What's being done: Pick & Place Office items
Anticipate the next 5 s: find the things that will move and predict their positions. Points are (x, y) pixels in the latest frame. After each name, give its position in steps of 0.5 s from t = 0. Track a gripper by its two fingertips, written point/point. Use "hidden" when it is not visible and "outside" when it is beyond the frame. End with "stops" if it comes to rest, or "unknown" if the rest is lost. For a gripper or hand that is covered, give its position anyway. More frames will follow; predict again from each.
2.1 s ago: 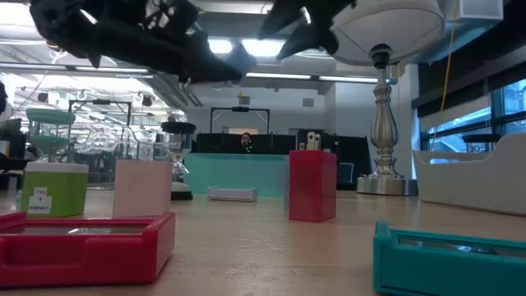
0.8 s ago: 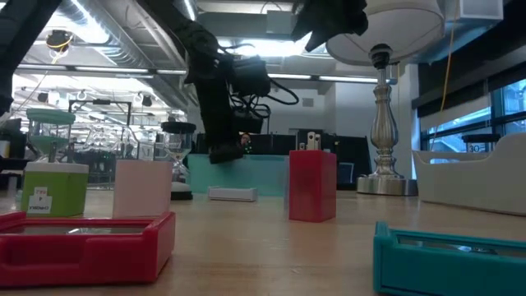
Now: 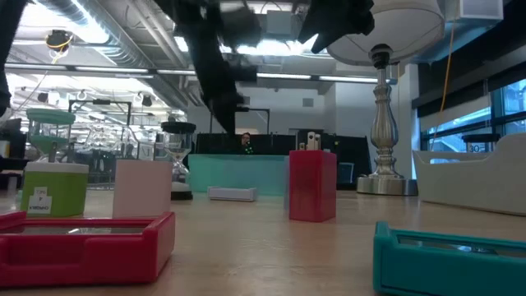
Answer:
lavender charger block: (302, 182) (302, 182) (302, 182) (302, 182) (299, 182) (286, 165) (266, 124) (283, 156) hidden hidden hidden
robot's left gripper: (228, 127)/(232, 131) (208, 91)/(208, 87) (156, 96)/(159, 93) (150, 99)/(152, 95) (151, 98)/(153, 94) (150, 98)/(151, 93) (150, 98)/(151, 93) (148, 98)/(149, 94) (148, 99)/(149, 95) (148, 99)/(149, 95) (173, 77)/(169, 68)
robot's right gripper: (300, 42)/(313, 52) (348, 79)/(336, 76) (324, 95)/(297, 96) (319, 162)/(290, 156) (314, 180)/(293, 177) (292, 152)/(287, 152) (266, 122)/(272, 123) (286, 157)/(291, 157) (306, 172)/(311, 171) (301, 170)/(310, 167) (284, 115)/(295, 116)

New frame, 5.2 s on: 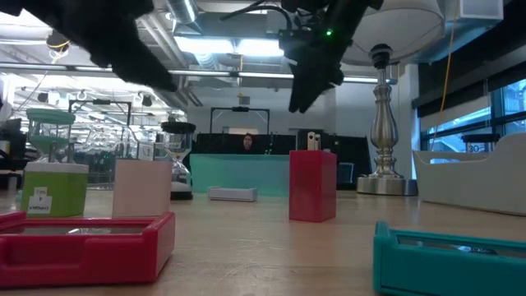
black hourglass with white sand: (177, 161) (178, 161) (166, 166) hidden hidden hidden (138, 178) (165, 155) (206, 118) (238, 67) (241, 21)
green hourglass: (48, 155) (48, 155) (48, 155) (43, 155) (35, 155) (26, 155) stops
robot's left gripper: (177, 93)/(174, 85) (197, 120)/(200, 116) (196, 137)/(197, 133) (198, 123)/(193, 121) (158, 156)/(128, 162) (165, 167)/(135, 174) (165, 192)/(138, 200) (194, 164)/(183, 168) (229, 108)/(225, 108) (248, 52)/(250, 47) (246, 1)/outside
robot's right gripper: (291, 111)/(300, 112) (312, 114)/(316, 114) (312, 113)/(316, 113) (312, 114)/(316, 113) (313, 114)/(317, 114) (313, 114)/(317, 114) (313, 114)/(317, 114) (313, 114)/(317, 114) (322, 99)/(326, 95) (360, 86)/(367, 88) (297, 25)/(302, 43)

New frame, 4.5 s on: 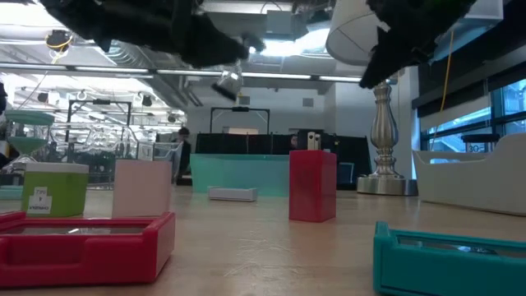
black hourglass with white sand: (238, 67) (241, 21) (240, 3) (249, 13) (253, 52) (237, 75) (231, 75) stops
robot's left gripper: (248, 52)/(250, 47) (246, 1)/outside outside outside (263, 43)/(264, 32) (255, 74)/(249, 56) (251, 70)/(243, 49) (255, 85)/(247, 63) (260, 72)/(251, 50) stops
robot's right gripper: (360, 86)/(367, 88) (297, 25)/(302, 43) outside/(281, 21) outside/(270, 16) (277, 42)/(282, 71) (312, 23)/(291, 42) (304, 29)/(274, 22) (290, 58)/(256, 49) (285, 48)/(250, 42) (274, 59)/(242, 51) (270, 59)/(243, 52)

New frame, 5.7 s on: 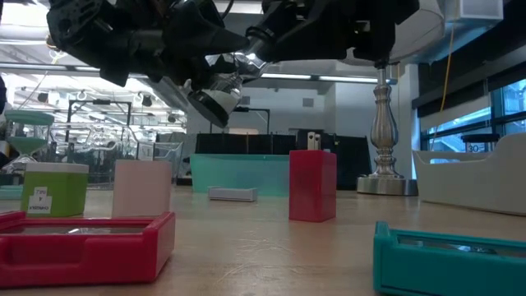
black hourglass with white sand: (233, 77) (237, 79) (241, 81) (325, 91) (430, 103) (448, 120) (450, 154) (451, 164) stops
robot's left gripper: (258, 72)/(249, 48) (259, 73)/(248, 47) (262, 81)/(246, 41) (264, 105)/(256, 72) stops
robot's right gripper: (266, 53)/(245, 49) (266, 50)/(245, 47) (267, 52)/(247, 52) (309, 66)/(291, 73) (429, 71)/(426, 84) (438, 101)/(443, 101) (447, 136)/(451, 131) (444, 149)/(448, 142) (438, 118)/(446, 111) outside outside

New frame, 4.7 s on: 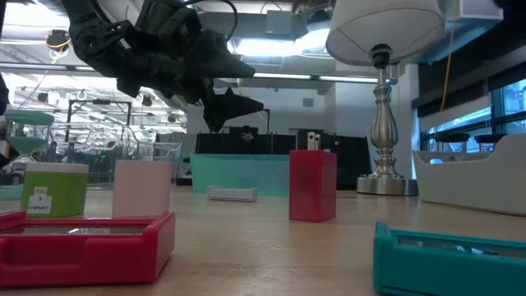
robot's left gripper: (262, 107)/(255, 75) (262, 109)/(256, 76) (264, 101)/(256, 64) (265, 95)/(257, 57) stops

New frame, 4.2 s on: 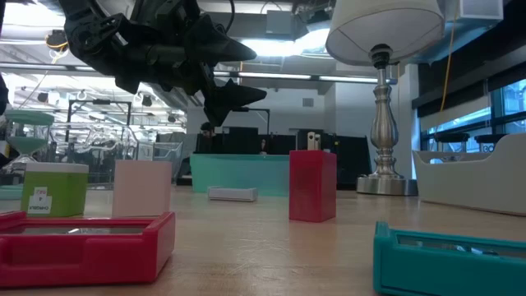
black hourglass with orange sand: hidden hidden hidden hidden (517, 132) (489, 130) (477, 136) (474, 149) (472, 163) (468, 166) (466, 166)
robot's left gripper: (265, 95)/(256, 57) (265, 95)/(257, 57) (265, 95)/(257, 58) (265, 95)/(257, 58) (265, 95)/(257, 58) (265, 95)/(257, 57) (265, 95)/(256, 57) (265, 95)/(256, 57) (265, 95)/(256, 57) (265, 68)/(243, 29) (256, 17)/outside
robot's right gripper: outside outside outside outside (516, 130)/outside (488, 128)/(504, 132) (469, 131)/(486, 135) (458, 142)/(474, 142) (455, 127)/(477, 127) (373, 42)/(391, 58) (371, 15)/(363, 43)

